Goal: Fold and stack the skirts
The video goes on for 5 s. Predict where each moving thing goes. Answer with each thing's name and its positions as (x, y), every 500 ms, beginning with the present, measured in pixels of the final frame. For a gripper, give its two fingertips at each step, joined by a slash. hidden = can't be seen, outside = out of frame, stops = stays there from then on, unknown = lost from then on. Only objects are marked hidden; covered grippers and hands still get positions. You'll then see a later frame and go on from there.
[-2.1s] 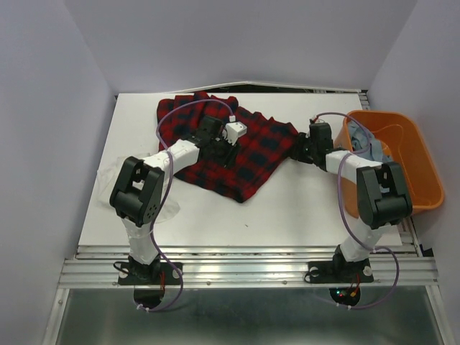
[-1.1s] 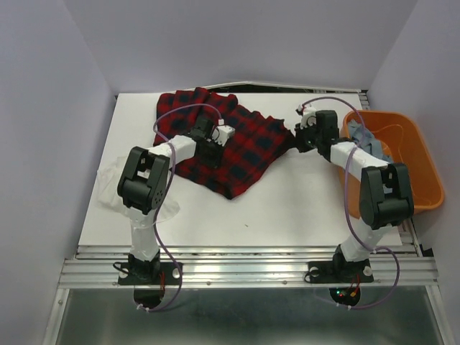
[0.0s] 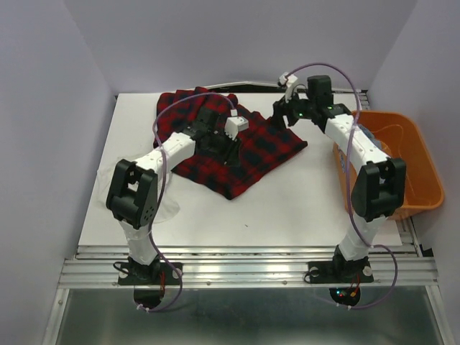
red plaid skirt: (224, 142) (229, 141) (237, 141) (246, 142) (247, 142) (247, 142) (245, 142) (243, 150) (239, 154) stops
robot's left gripper: (235, 159)/(240, 163) (190, 130)/(197, 133) (188, 144)/(194, 146) (186, 141)/(197, 150) (197, 154)/(204, 168) (197, 158)/(198, 162) (187, 150)/(187, 150) (189, 167)/(189, 167) (185, 183)/(185, 183) (199, 153)/(202, 171) (199, 142)/(206, 152)
robot's right gripper: (268, 123)/(277, 113) (261, 159)/(269, 154) (291, 151)/(302, 145) (266, 161)/(274, 147) (269, 187)/(277, 173) (273, 178)/(274, 177) (278, 166)/(278, 166) (273, 195)/(273, 195) (274, 200)/(274, 200) (273, 203)/(275, 190) (258, 178)/(263, 167)

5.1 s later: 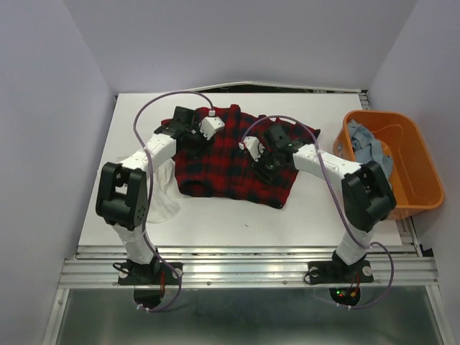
red plaid skirt: (239, 155) (241, 154) (246, 160) (244, 158) (253, 161) (248, 163) (248, 162) (248, 162) (248, 159) (245, 155) (243, 154)
robot's left gripper: (199, 147)/(205, 155) (205, 140)/(210, 145) (208, 129)/(218, 137) (216, 148)/(225, 156) (224, 148)/(231, 154) (210, 152)/(217, 163) (196, 177)/(200, 192) (191, 182)/(192, 201) (200, 188)/(198, 200) (196, 184)/(196, 185) (195, 180)/(196, 181)
robot's right gripper: (261, 181)/(266, 172) (263, 185)/(270, 177) (243, 178)/(250, 171) (273, 164)/(280, 156) (279, 188)/(285, 180) (277, 191)/(284, 179) (274, 235)/(276, 218) (277, 231)/(282, 215) (276, 220)/(276, 220) (274, 199)/(274, 199) (286, 183)/(286, 183)

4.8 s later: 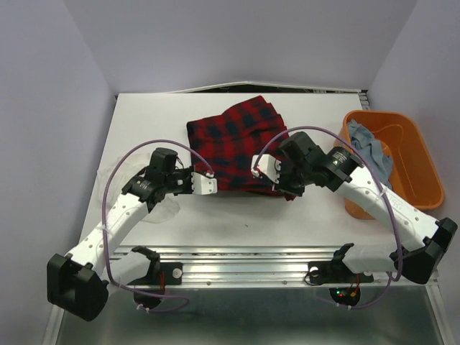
red plaid skirt: (240, 149) (248, 162) (247, 161) (245, 160) (243, 160) (243, 159) (241, 157) (248, 146) (248, 155) stops
robot's left gripper: (195, 178)/(195, 179) (196, 185)/(196, 186) (204, 172)/(205, 173) (195, 154)/(196, 154) (194, 148)/(199, 151) (182, 124)/(196, 134) (193, 146)/(196, 149) (214, 169)/(215, 170) (223, 145)/(227, 148) (214, 148)/(214, 148) (211, 161)/(211, 161)
robot's right gripper: (282, 189)/(282, 189) (287, 167)/(287, 167) (281, 119)/(281, 119) (264, 108)/(264, 108) (254, 133)/(262, 114) (260, 110)/(277, 89) (266, 178)/(275, 168) (279, 141)/(289, 132) (262, 120)/(275, 110) (233, 132)/(244, 128) (224, 138)/(225, 138)

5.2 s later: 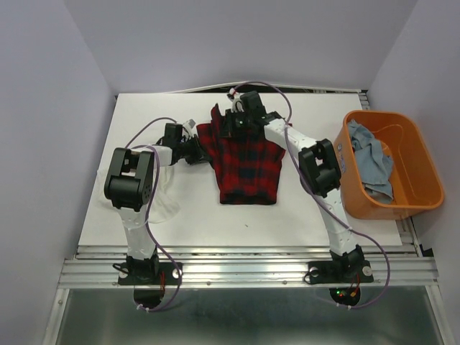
robot's left gripper: (212, 159)/(212, 159) (211, 159)/(211, 159) (211, 156)/(211, 155) (226, 173)/(226, 173) (224, 179)/(224, 179) (222, 184)/(222, 184) (222, 187)/(222, 187) (222, 187)/(222, 187) (220, 187)/(221, 186) (206, 157)/(214, 159) (237, 187)/(239, 188)
robot's right gripper: (219, 135)/(219, 135) (211, 151)/(211, 151) (212, 142)/(221, 140) (230, 181)/(238, 180) (229, 181)/(239, 179) (224, 183)/(234, 181) (222, 185)/(232, 182) (224, 188)/(224, 188) (218, 191)/(224, 190) (224, 168)/(238, 164) (251, 177)/(262, 178)

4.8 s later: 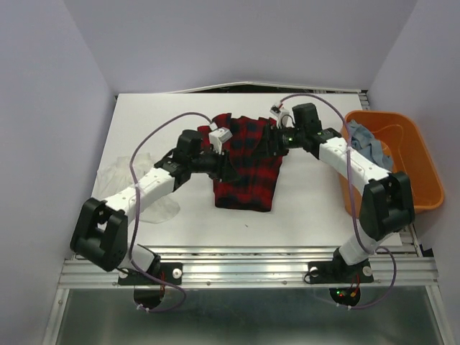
red plaid skirt: (244, 160) (243, 160) (244, 160) (244, 160) (244, 159) (244, 159) (243, 159) (242, 159) (245, 164) (246, 174) (244, 180)
robot's left gripper: (236, 174)/(239, 175) (222, 187)/(223, 187) (241, 128)/(244, 129) (221, 138)/(224, 138) (203, 132)/(218, 133) (230, 135)/(238, 154) (240, 196)/(238, 215) (243, 199)/(243, 200) (241, 203)/(241, 204) (239, 211)/(239, 212) (245, 194)/(245, 195)
robot's right gripper: (250, 157)/(260, 156) (255, 184)/(265, 186) (251, 163)/(261, 164) (258, 160)/(270, 161) (257, 155)/(268, 156) (252, 140)/(261, 141) (247, 161)/(255, 162) (249, 165)/(256, 165) (247, 154)/(256, 152) (228, 137)/(234, 135) (226, 180)/(230, 180)

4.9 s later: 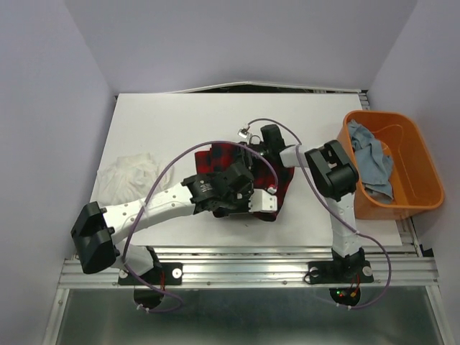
red plaid skirt: (244, 180) (244, 181) (244, 182) (244, 193) (244, 199) (244, 199) (244, 194) (242, 191) (241, 190) (241, 186) (241, 167)
robot's left gripper: (243, 204)/(243, 205) (242, 185)/(243, 186) (243, 197)/(243, 198) (243, 193)/(243, 194) (246, 170)/(246, 171) (240, 173)/(240, 174) (241, 174)/(241, 175) (241, 145)/(247, 167) (231, 136)/(246, 153) (228, 175)/(238, 175) (217, 148)/(235, 151)
robot's right gripper: (226, 175)/(231, 175) (221, 190)/(226, 189) (226, 133)/(232, 129) (235, 171)/(236, 171) (235, 183)/(236, 183) (233, 177)/(234, 177) (241, 147)/(245, 148) (276, 113)/(282, 116) (261, 152)/(265, 153) (254, 186)/(260, 189) (254, 154)/(265, 157)

